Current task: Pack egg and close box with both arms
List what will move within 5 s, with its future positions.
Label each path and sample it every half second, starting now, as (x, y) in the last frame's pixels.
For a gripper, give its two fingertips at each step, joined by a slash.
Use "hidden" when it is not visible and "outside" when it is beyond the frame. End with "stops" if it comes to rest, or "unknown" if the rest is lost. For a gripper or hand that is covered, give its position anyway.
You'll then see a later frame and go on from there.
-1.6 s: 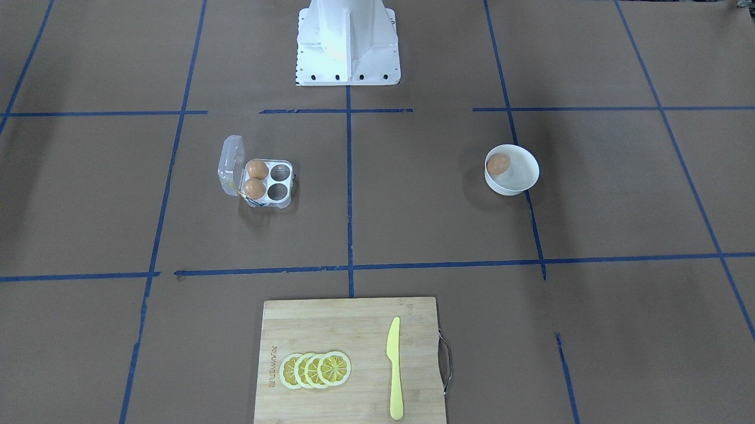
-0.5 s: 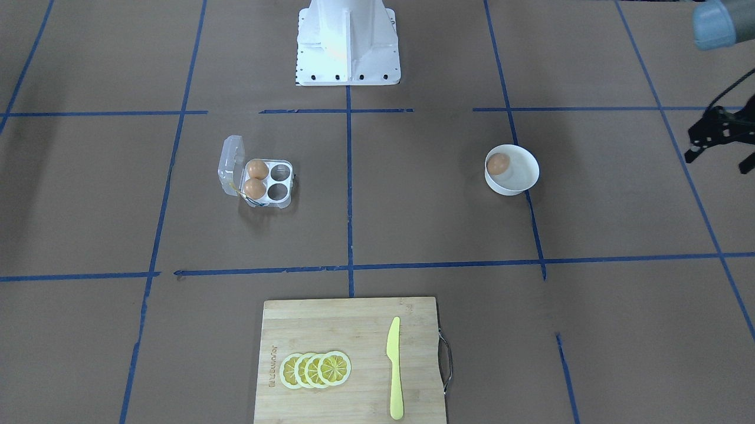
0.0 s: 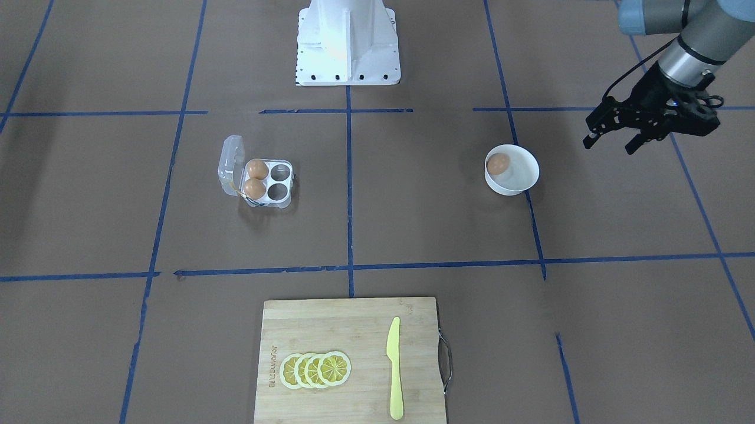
robot's left gripper: (625, 152)/(586, 147) (569, 147)/(534, 146) (538, 163)/(502, 165) (526, 172)/(492, 175) (525, 173)/(494, 175) (523, 169)/(493, 170) (516, 164)/(487, 165) stops

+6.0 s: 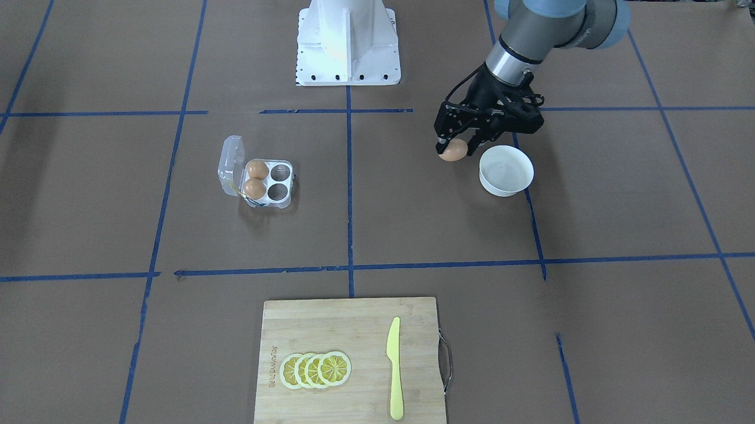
brown egg: (453, 150) (373, 148) (298, 149) (280, 162) (277, 167) stops
robot's left gripper: (465, 154)/(439, 151) (364, 148)/(341, 144) (309, 154)/(284, 148) (286, 167)/(261, 161) (286, 170)/(262, 165) (293, 168)/(256, 159) (320, 171)/(284, 164) (384, 157)/(343, 151) (455, 155)/(409, 152) (510, 163)/(462, 161) (559, 175)/(509, 173)
robot's right gripper: outside outside outside outside outside outside outside outside (86, 160)/(49, 162) (160, 151)/(136, 155) (212, 156)/(211, 156)

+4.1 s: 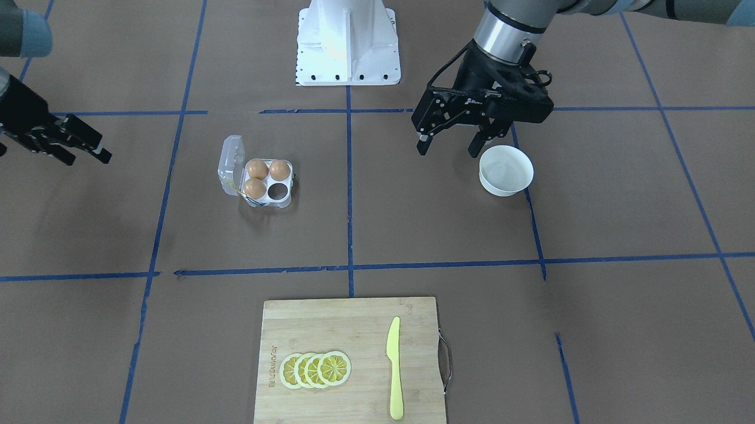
robot's left gripper: (469, 156)/(422, 152) (520, 166)/(472, 164) (565, 177)/(515, 175) (578, 183)/(528, 180) (631, 187)/(579, 183) (744, 187)/(683, 182) outside outside outside outside outside
robot's right gripper: (106, 159)/(71, 161) (169, 152)/(151, 155) (228, 159)/(228, 159) (300, 153)/(300, 153) (324, 143)/(303, 147) (227, 181)/(174, 182) (9, 184)/outside outside outside outside outside

